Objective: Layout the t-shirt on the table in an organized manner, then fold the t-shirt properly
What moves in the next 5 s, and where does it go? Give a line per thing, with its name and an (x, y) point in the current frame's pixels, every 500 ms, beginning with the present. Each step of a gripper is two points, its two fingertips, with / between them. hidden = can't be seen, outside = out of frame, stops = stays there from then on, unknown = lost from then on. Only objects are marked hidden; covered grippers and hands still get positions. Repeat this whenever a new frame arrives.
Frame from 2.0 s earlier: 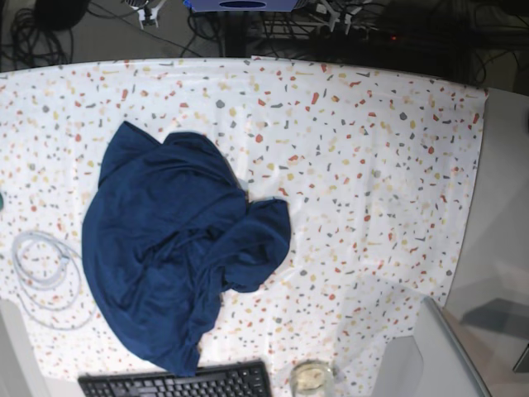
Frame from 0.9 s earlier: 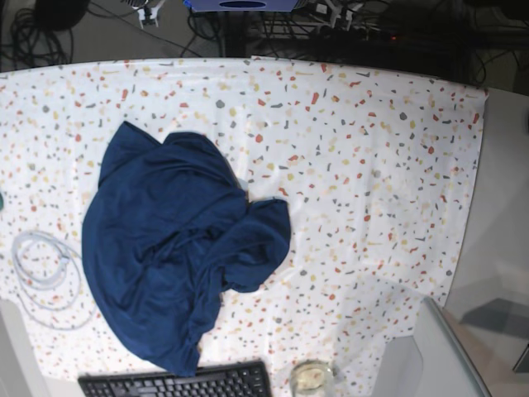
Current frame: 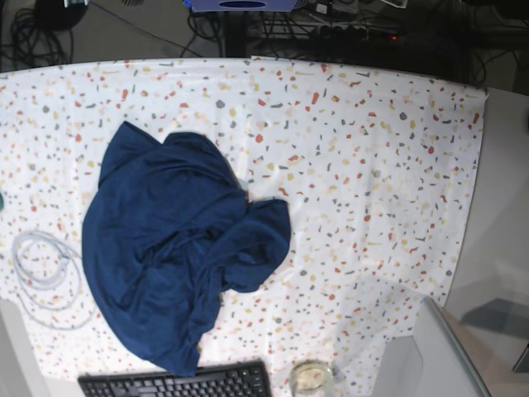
dark blue t-shirt: (174, 240) (174, 240) (174, 240) (244, 225) (278, 208) (284, 207) (246, 197) (233, 192) (227, 191) stops
robot's left gripper: (375, 5)/(375, 5) (286, 140)/(286, 140) (195, 212)/(195, 212) (350, 188)/(350, 188) (348, 169)/(348, 169) (397, 126)/(397, 126) (400, 138)/(400, 138) (350, 153)/(350, 153) (350, 127)/(349, 127) (327, 98)/(314, 100) (311, 105)/(271, 111)
robot's right gripper: outside (68, 135)/(67, 135) (72, 191)/(72, 191) (92, 186)/(91, 187) (116, 278)/(90, 281) (169, 272)/(146, 271) (72, 234)/(71, 234) (50, 209)/(49, 209) (74, 189)/(36, 193) (85, 147)/(49, 150) (84, 145)/(47, 148)

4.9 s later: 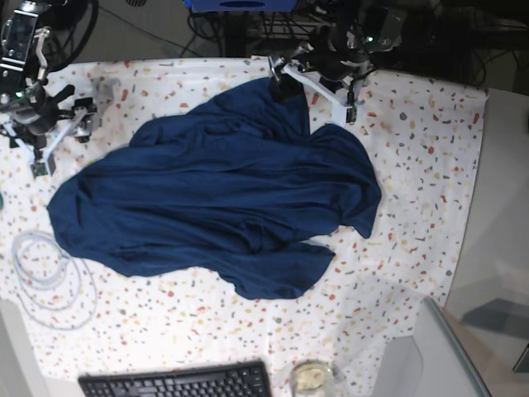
dark blue t-shirt: (227, 191) (223, 211) (218, 231) (217, 241) (219, 245) (220, 247) (220, 242) (222, 244) (225, 240) (226, 237) (226, 233)
robot's left gripper: (322, 95)/(281, 102) (311, 157)/(309, 157) (311, 304)/(309, 304) (272, 371)/(270, 372) (278, 369)/(277, 370) (278, 369)/(276, 370) (280, 355)/(279, 355) (324, 333)/(323, 334) (355, 257)/(354, 257) (359, 211)/(358, 211) (391, 239)/(390, 240)
robot's right gripper: (83, 145)/(47, 147) (85, 155)/(49, 157) (87, 137)/(51, 142) (114, 164)/(74, 178) (131, 169)/(97, 193) (130, 192)/(111, 206) (103, 202)/(99, 205) (113, 278)/(105, 286) (105, 204)/(73, 227) (91, 224)/(74, 234) (27, 228)/(24, 231)

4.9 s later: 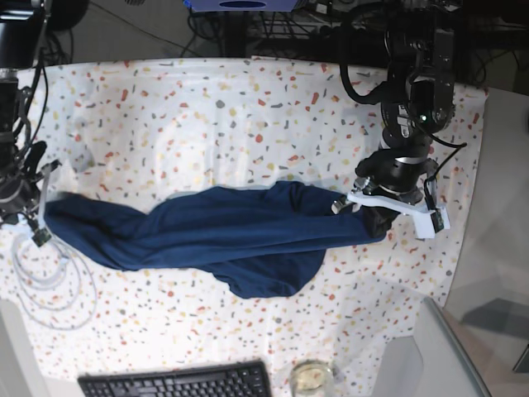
dark blue t-shirt: (225, 232) (231, 233) (234, 234) (236, 234) (227, 238) (224, 241) (222, 240) stops
robot's left gripper: (381, 229)/(379, 229) (377, 249)/(375, 249) (378, 232)/(377, 233) (383, 229)/(382, 230) (408, 264)/(407, 264) (371, 286)/(370, 287) (366, 263)/(364, 264) (366, 261)/(365, 262) (370, 256)/(369, 257) (375, 240)/(374, 241) (376, 245)/(375, 245)
robot's right gripper: (34, 220)/(31, 222) (86, 211)/(67, 231) (133, 215)/(110, 235) (104, 237)/(103, 238) (71, 223)/(70, 224) (78, 289)/(77, 290) (13, 277)/outside (56, 224)/(22, 220) (57, 209)/(23, 205) (77, 221)/(45, 211) (115, 228)/(86, 215)

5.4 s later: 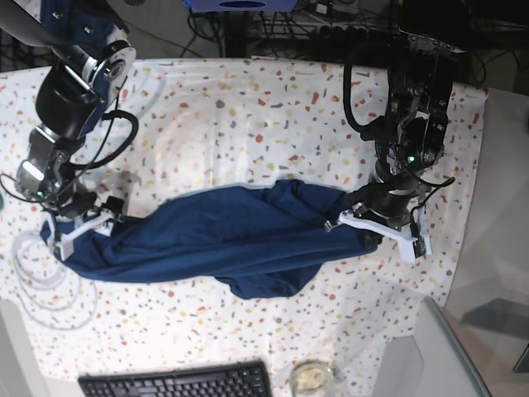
dark blue t-shirt: (218, 238) (218, 238) (218, 238) (217, 237) (214, 235) (202, 227) (197, 219) stops
robot's left gripper: (375, 243)/(374, 243) (375, 242)/(374, 242) (375, 240)/(374, 241) (376, 240)/(374, 241) (375, 239)/(374, 240) (348, 242)/(347, 242) (344, 232)/(343, 233) (354, 225)/(352, 225) (355, 223)/(354, 223) (392, 249)/(390, 249) (387, 243)/(386, 243)
robot's right gripper: (115, 230)/(86, 217) (95, 224)/(91, 222) (111, 233)/(81, 220) (99, 228)/(89, 223) (73, 214)/(72, 214) (26, 210)/(26, 210) (36, 206)/(35, 206) (32, 208)/(31, 208) (36, 216)/(36, 216) (17, 259)/(16, 259) (45, 265)/(15, 270)

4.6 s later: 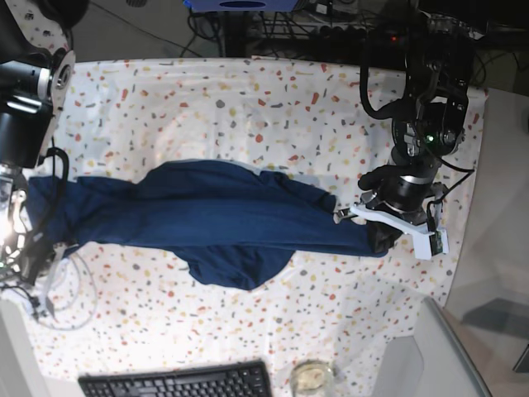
dark blue t-shirt: (198, 217) (199, 217) (199, 217) (202, 216) (192, 205) (178, 191) (181, 190) stops
robot's left gripper: (387, 248)/(386, 248) (387, 243)/(386, 244) (384, 239)/(383, 239) (384, 237)/(382, 237) (381, 236)/(380, 237) (344, 222)/(342, 222) (343, 198)/(341, 198) (343, 196)/(341, 196) (343, 195)/(341, 196) (342, 195)/(340, 195) (343, 186)/(341, 186)
robot's right gripper: (44, 267)/(44, 267) (46, 234)/(3, 246) (110, 185)/(70, 196) (81, 189)/(80, 189) (50, 158)/(49, 159) (30, 132)/(28, 133) (41, 136)/(40, 137) (42, 135)/(40, 135) (45, 140)/(43, 141) (42, 135)/(40, 136) (44, 136)/(42, 136)

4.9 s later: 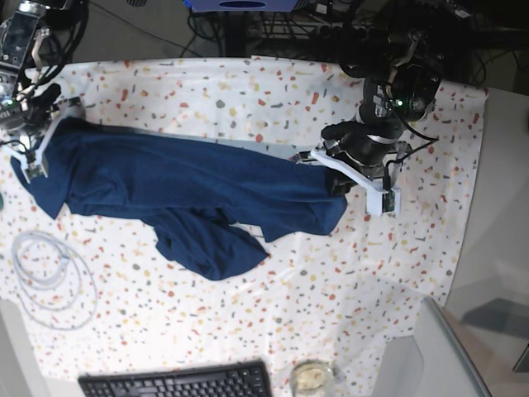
dark blue t-shirt: (184, 189) (184, 188) (184, 188) (184, 188) (185, 188) (186, 188) (188, 188) (191, 189) stops
robot's left gripper: (342, 191)/(340, 192) (343, 187)/(341, 188) (342, 187)/(341, 187) (341, 187)/(340, 187) (342, 183)/(340, 183) (341, 180)/(339, 180) (341, 176)/(340, 176) (343, 178)/(342, 178) (350, 178)/(348, 178) stops
robot's right gripper: (44, 136)/(42, 136) (44, 136)/(42, 136) (44, 136)/(42, 136) (42, 142)/(40, 143) (43, 139)/(42, 140) (44, 139)/(42, 140) (45, 150)/(44, 151) (69, 193)/(67, 194) (103, 232)/(84, 240) (117, 162)/(78, 177) (99, 161)/(96, 162)

